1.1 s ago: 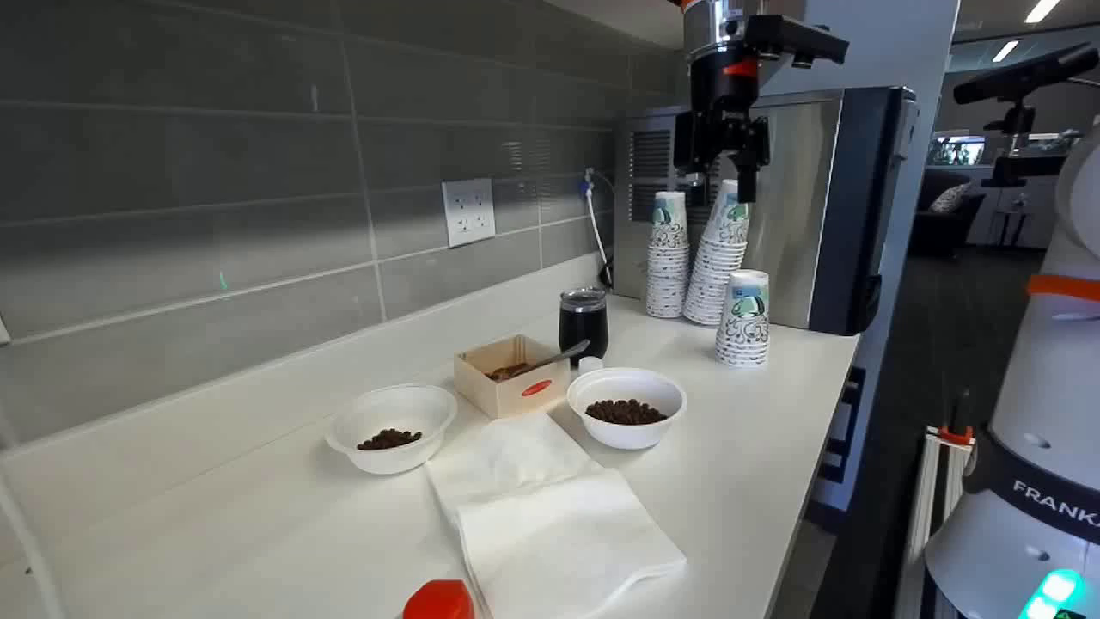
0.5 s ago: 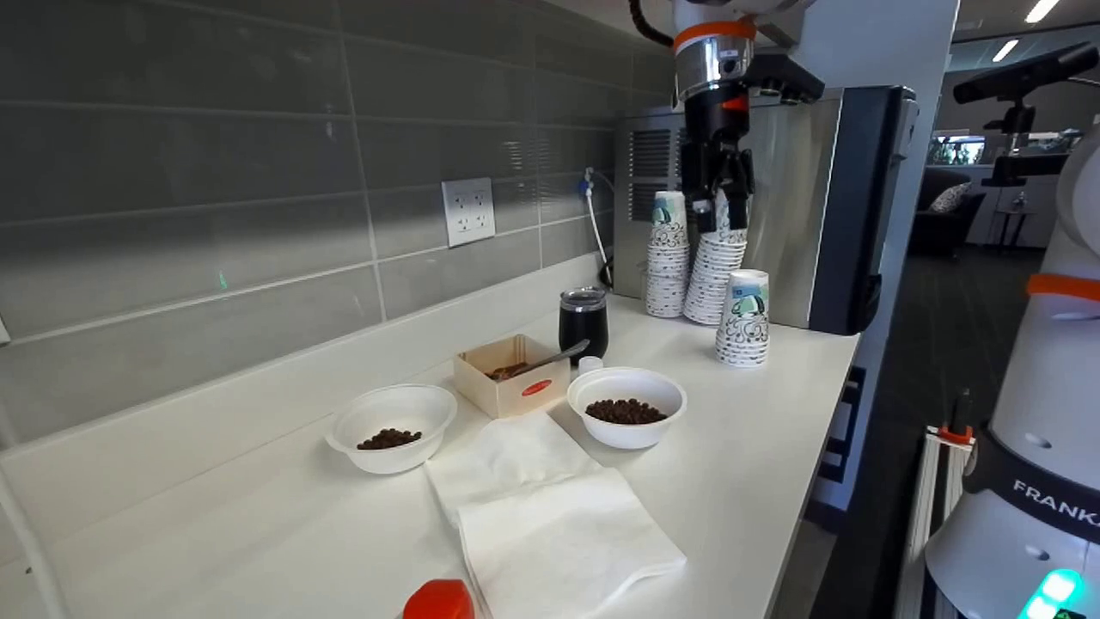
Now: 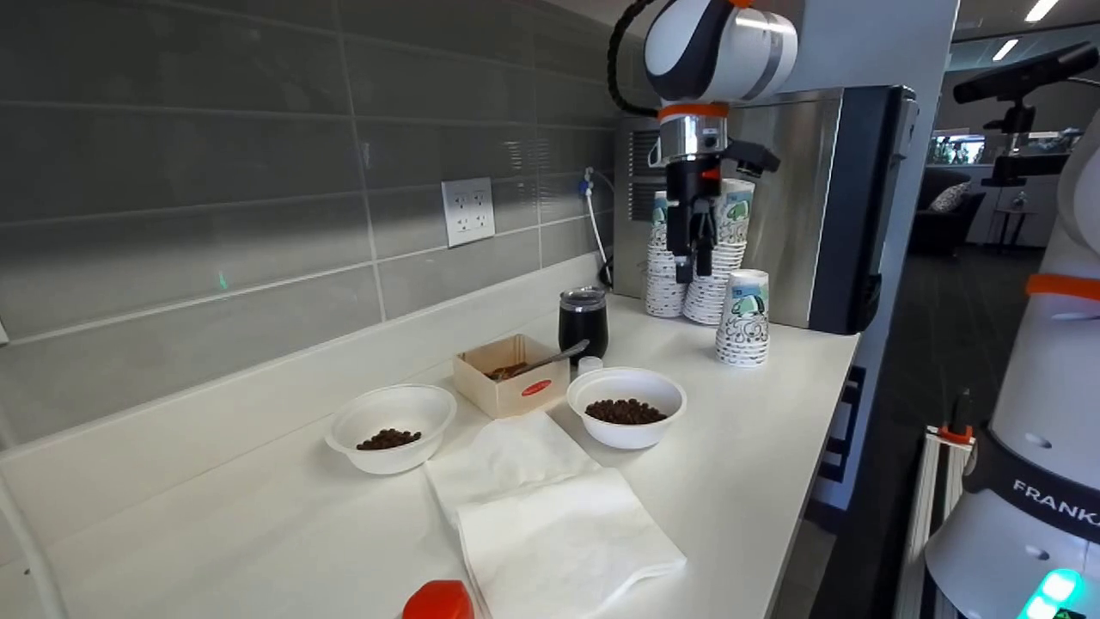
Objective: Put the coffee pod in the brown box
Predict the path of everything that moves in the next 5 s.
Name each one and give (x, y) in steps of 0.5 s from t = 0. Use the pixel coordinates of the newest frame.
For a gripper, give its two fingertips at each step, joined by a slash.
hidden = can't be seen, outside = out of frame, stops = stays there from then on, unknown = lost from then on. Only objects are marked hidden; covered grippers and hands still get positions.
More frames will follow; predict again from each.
white coffee pod: (591, 370) (591, 370) (591, 370) (591, 370) (591, 370) (593, 370) (597, 368) (599, 367) (603, 351) (588, 328) (558, 322)
gripper: (704, 276)/(687, 283) (644, 305)/(623, 316) (621, 331)/(600, 345) (619, 352)/(597, 367) (611, 353)/(588, 365) (607, 360)/(584, 371) (601, 365)/(585, 374) (596, 368)/(587, 374) (606, 352)/(596, 358) (590, 323)/(580, 330) (553, 314)/(543, 320)

